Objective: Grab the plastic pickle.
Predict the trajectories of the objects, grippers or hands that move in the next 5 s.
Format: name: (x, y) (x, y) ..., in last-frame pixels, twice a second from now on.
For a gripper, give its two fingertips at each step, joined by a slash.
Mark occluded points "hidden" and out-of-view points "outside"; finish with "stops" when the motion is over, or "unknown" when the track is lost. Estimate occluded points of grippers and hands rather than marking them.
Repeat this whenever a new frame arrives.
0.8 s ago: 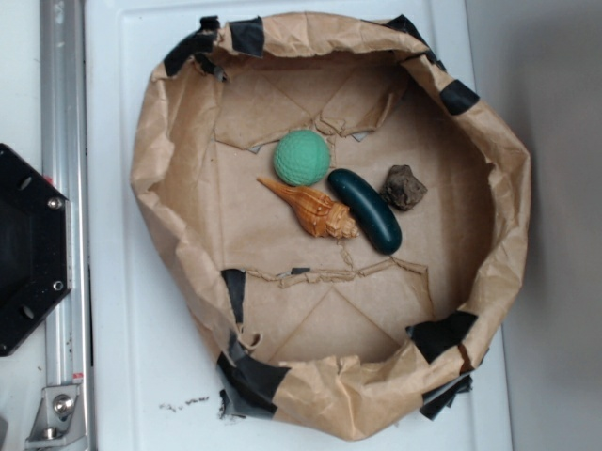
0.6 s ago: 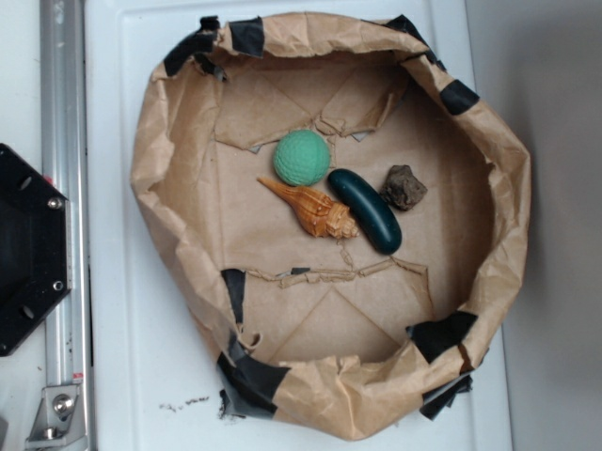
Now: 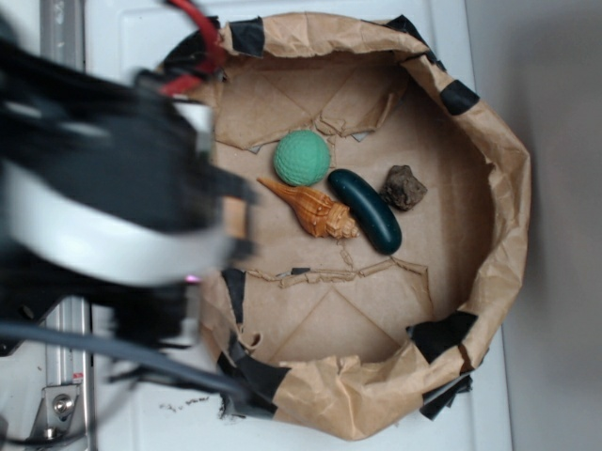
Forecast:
dark green plastic pickle: (367, 210) (367, 210) hidden hidden hidden hidden hidden hidden hidden hidden (356, 195)
green dimpled ball: (301, 158) (301, 158) (301, 158) hidden hidden hidden hidden hidden hidden hidden (223, 161)
orange conch shell: (315, 210) (315, 210) (315, 210) (315, 210) (315, 210) hidden hidden hidden hidden hidden (262, 196)
brown rock: (404, 187) (404, 187) hidden hidden hidden (426, 184) (432, 172) hidden hidden hidden hidden
black robot gripper: (193, 305)/(196, 122) (326, 307)/(365, 164) (335, 269)/(380, 161) (340, 256)/(390, 162) (337, 258)/(397, 171) (348, 262)/(407, 193) (356, 252)/(400, 197) (353, 235)/(391, 182) (351, 218)/(382, 166) (344, 218)/(371, 154) (334, 230)/(359, 146)

